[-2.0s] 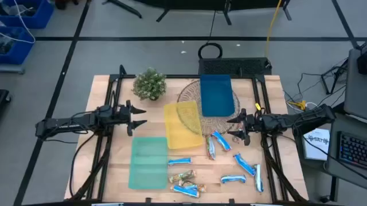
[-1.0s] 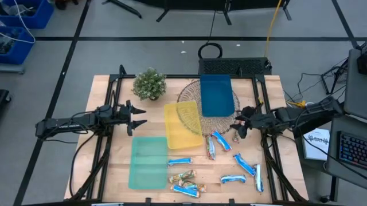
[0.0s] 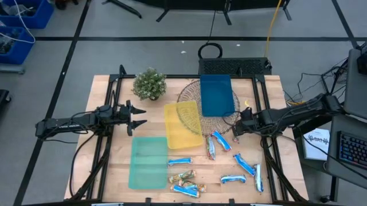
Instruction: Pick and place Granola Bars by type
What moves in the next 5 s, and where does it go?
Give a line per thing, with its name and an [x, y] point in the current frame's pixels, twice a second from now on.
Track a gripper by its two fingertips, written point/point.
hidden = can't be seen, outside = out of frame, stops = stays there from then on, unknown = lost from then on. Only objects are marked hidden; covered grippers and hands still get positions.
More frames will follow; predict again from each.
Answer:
blue and silver granola bar: [236, 132] [236, 132] [237, 132] [237, 132] [237, 132] [236, 130] [234, 126] [232, 121] [229, 120] [228, 117] [229, 111]
robot's right gripper: [238, 130]/[247, 127] [234, 131]/[242, 130] [235, 131]/[243, 130] [238, 131]/[240, 130] [239, 130]/[239, 130] [239, 130]/[239, 130] [236, 126]/[236, 126] [229, 120]/[229, 120] [225, 120]/[225, 120] [225, 116]/[225, 116] [227, 110]/[227, 110]

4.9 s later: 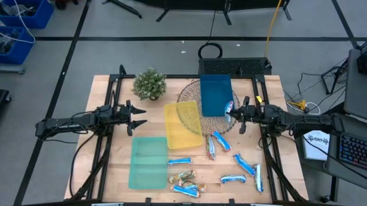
blue and silver granola bar: [229, 112] [230, 107] [231, 103] [230, 99] [227, 94] [223, 90] [220, 88] [219, 89] [218, 93] [218, 95] [213, 96]
robot's right gripper: [226, 111]/[226, 111] [228, 105]/[228, 105] [230, 101]/[230, 101] [229, 97]/[229, 97] [226, 92]/[226, 92] [220, 88]/[220, 88] [217, 85]/[217, 85] [218, 88]/[218, 88] [217, 94]/[217, 94] stops

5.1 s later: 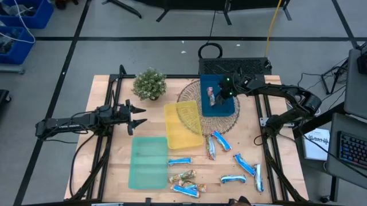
robot's right gripper: [215, 96]/[217, 94] [219, 99]/[221, 96] [220, 113]/[221, 110] [221, 132]/[220, 128] [221, 134]/[220, 129] [224, 123]/[223, 119] [227, 120]/[227, 116] [227, 121]/[228, 116] [227, 121]/[227, 117] [223, 128]/[223, 124] [219, 136]/[219, 135]

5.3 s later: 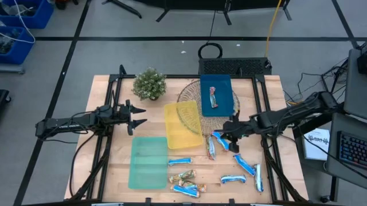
blue granola bar: [221, 141] [221, 141] [221, 141] [221, 141] [221, 140] [221, 140] [221, 140] [220, 140] [220, 139] [218, 136] [215, 132]
robot's right gripper: [221, 138]/[221, 138] [227, 136]/[227, 136] [227, 141]/[227, 141] [227, 142]/[227, 142] [225, 146]/[228, 142] [224, 145]/[228, 141] [223, 145]/[226, 141] [224, 145]/[226, 142] [225, 143]/[225, 143] [223, 138]/[223, 138] [219, 137]/[219, 137]

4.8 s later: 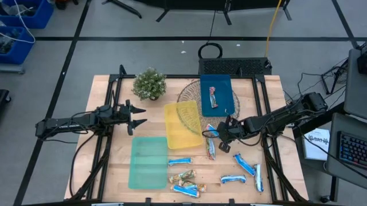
blue granola bar: [216, 133] [214, 132] [214, 132] [217, 138] [217, 132] [217, 126] [217, 118] [217, 107] [216, 97] [218, 95] [220, 95]
robot's right gripper: [220, 137]/[220, 137] [217, 136]/[217, 136] [217, 136]/[217, 136] [220, 142]/[220, 142] [222, 143]/[222, 143] [220, 133]/[220, 133] [218, 121]/[218, 121] [217, 107]/[217, 107] [218, 100]/[218, 100] [223, 96]/[223, 96] [223, 99]/[223, 99]

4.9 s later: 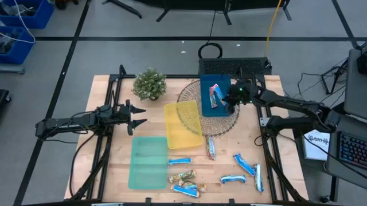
robot's right gripper: [222, 99]/[222, 99] [224, 101]/[224, 101] [224, 102]/[224, 102] [224, 102]/[224, 102] [221, 101]/[223, 100] [220, 102]/[223, 98] [212, 102]/[214, 98] [207, 120]/[207, 115] [213, 137]/[212, 133] [218, 140]/[217, 136] [218, 144]/[218, 142]

